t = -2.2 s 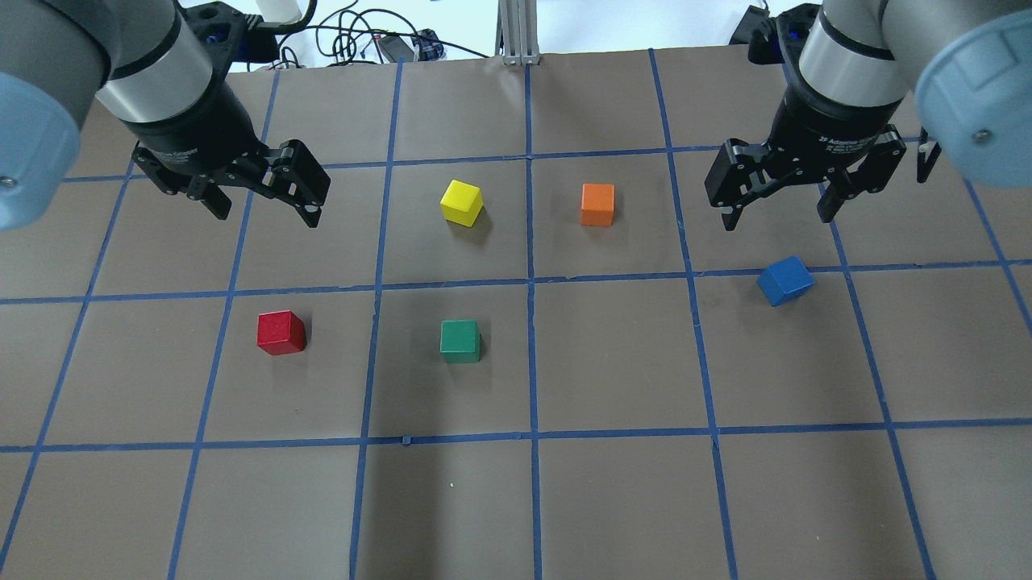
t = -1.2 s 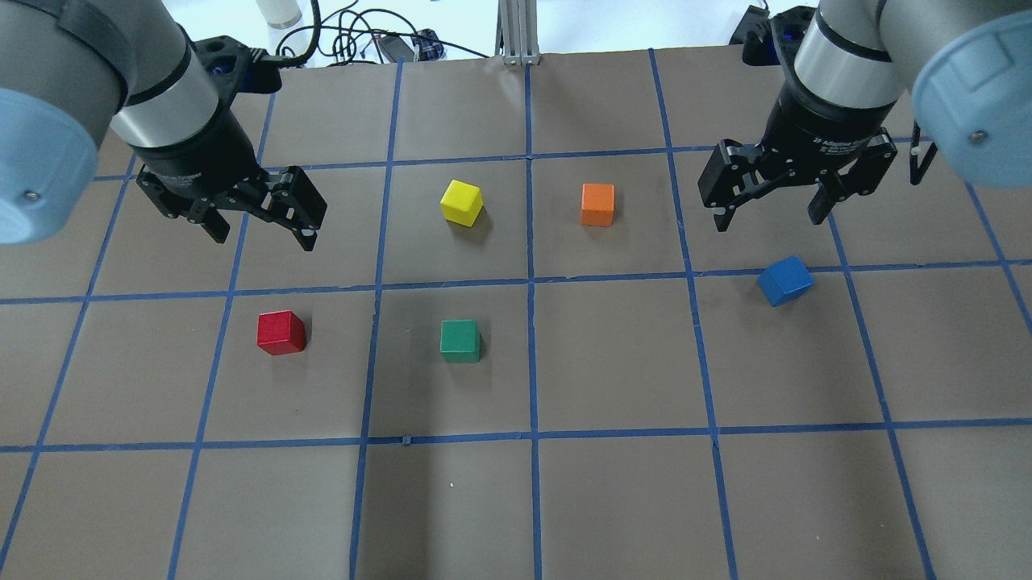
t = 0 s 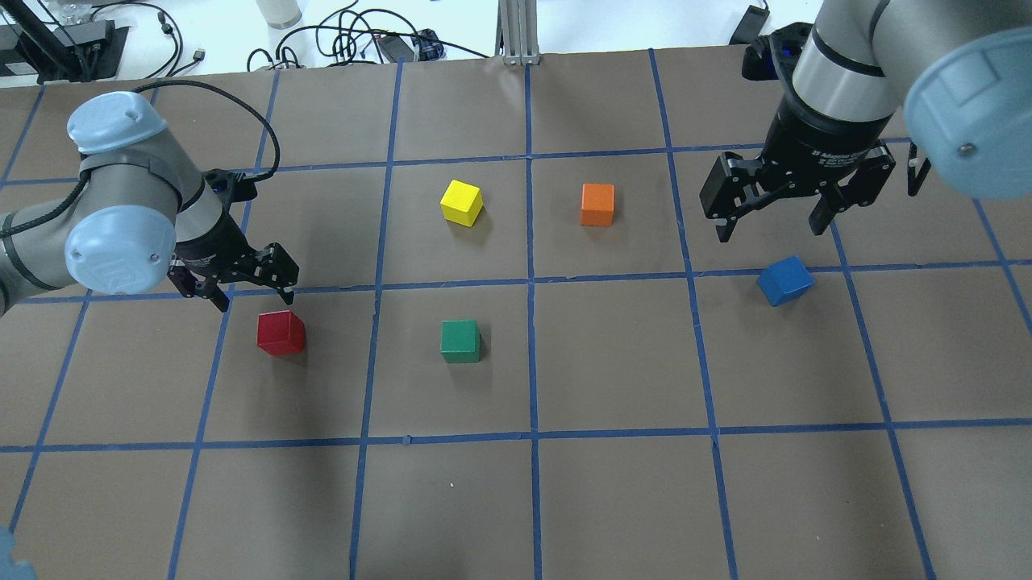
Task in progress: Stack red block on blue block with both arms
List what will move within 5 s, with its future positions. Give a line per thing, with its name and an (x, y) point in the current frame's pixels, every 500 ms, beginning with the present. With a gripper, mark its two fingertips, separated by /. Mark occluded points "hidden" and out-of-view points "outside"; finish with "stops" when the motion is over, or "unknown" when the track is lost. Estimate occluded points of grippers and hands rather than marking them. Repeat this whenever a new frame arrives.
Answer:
red block: (281, 332) (284, 329) (288, 326) (315, 297) (448, 251) (516, 245) (528, 257) stops
robot's left gripper: (228, 306)/(288, 299) (251, 329)/(306, 320) (269, 331)/(305, 326) (329, 275)/(362, 273) (445, 226)/(479, 224) (505, 248)/(538, 247) (504, 254)/(543, 254) (452, 210)/(512, 205) (335, 185)/(404, 188) (270, 195)/(349, 200) (253, 175)/(332, 183)
robot's right gripper: (724, 235)/(809, 229) (724, 238)/(809, 232) (724, 239)/(809, 233) (724, 239)/(810, 233) (725, 239)/(810, 233) (726, 240)/(811, 233) (725, 240)/(810, 233) (725, 240)/(810, 233) (724, 238)/(809, 232) (726, 232)/(810, 225) (676, 199)/(751, 186)

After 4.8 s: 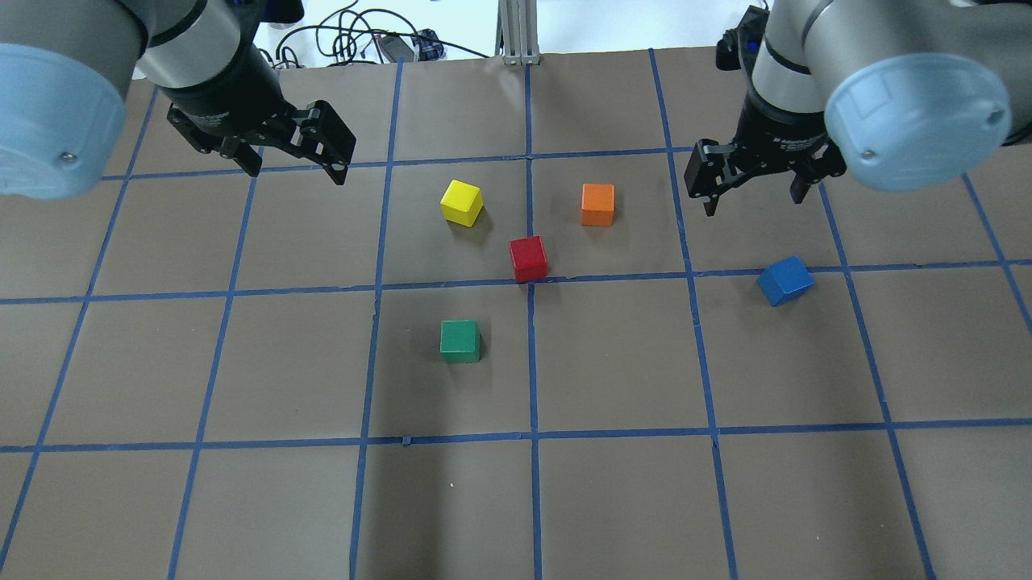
red block: (529, 259) (529, 259) (529, 259) (529, 259) (529, 259) (529, 259) (527, 261) (572, 239) (676, 224) (766, 238) (797, 248)
robot's left gripper: (262, 171)/(341, 177) (241, 192)/(322, 200) (208, 188)/(291, 192) (205, 196)/(288, 199) (208, 210)/(291, 213) stops
robot's right gripper: (711, 209)/(790, 198) (618, 201)/(686, 186) (547, 229)/(607, 215) (519, 251)/(575, 239) (507, 258)/(561, 246) (504, 263)/(556, 253) (510, 266)/(542, 261) (536, 244)/(571, 239) (660, 222)/(700, 217) (759, 250)/(797, 240) (785, 257)/(818, 243)

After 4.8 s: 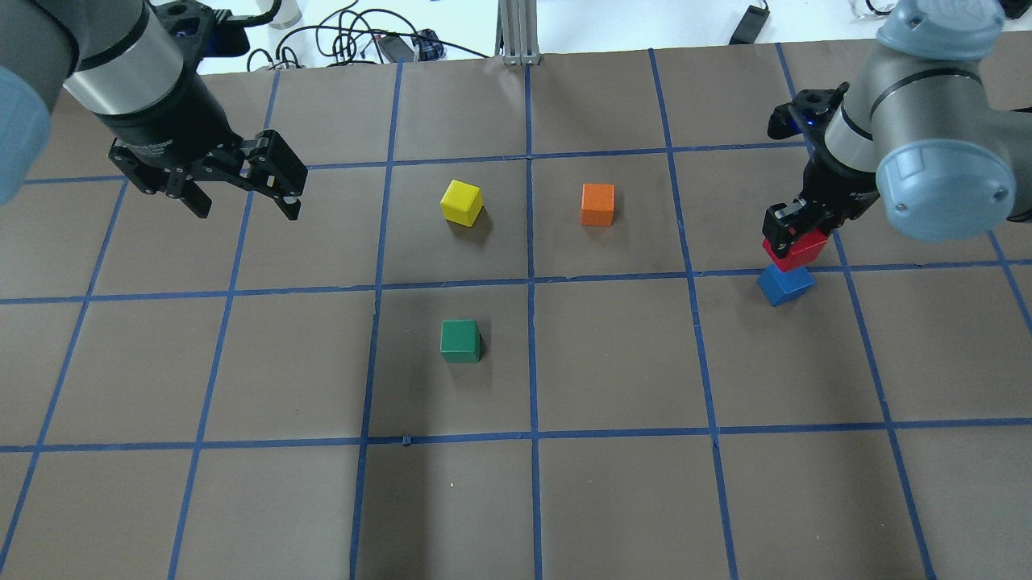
red block: (795, 245) (801, 254) (808, 263) (807, 266) (799, 264) stops
robot's right gripper: (781, 254)/(815, 240) (792, 260)/(825, 247) (796, 272)/(828, 260) (792, 274)/(824, 263) (784, 272)/(816, 262) (786, 273)/(818, 263) (786, 274)/(818, 263) (785, 275)/(817, 264) (786, 275)/(817, 265) (785, 274)/(818, 264) (781, 274)/(829, 259)

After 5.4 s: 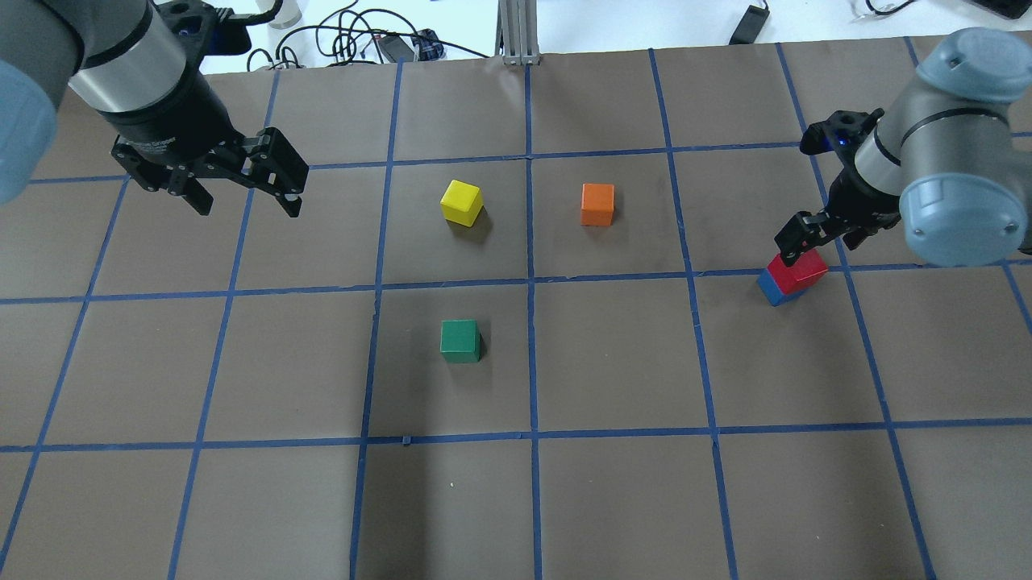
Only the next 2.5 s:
robot's left gripper: (212, 208)/(294, 209) (212, 209)/(294, 210) (210, 209)/(292, 211) (210, 207)/(292, 210) (212, 206)/(294, 208) (218, 185)/(298, 186)
robot's right gripper: (787, 259)/(846, 245) (812, 206)/(885, 200) (720, 204)/(801, 198) (700, 212)/(783, 206) (711, 206)/(795, 202) (712, 205)/(796, 201)

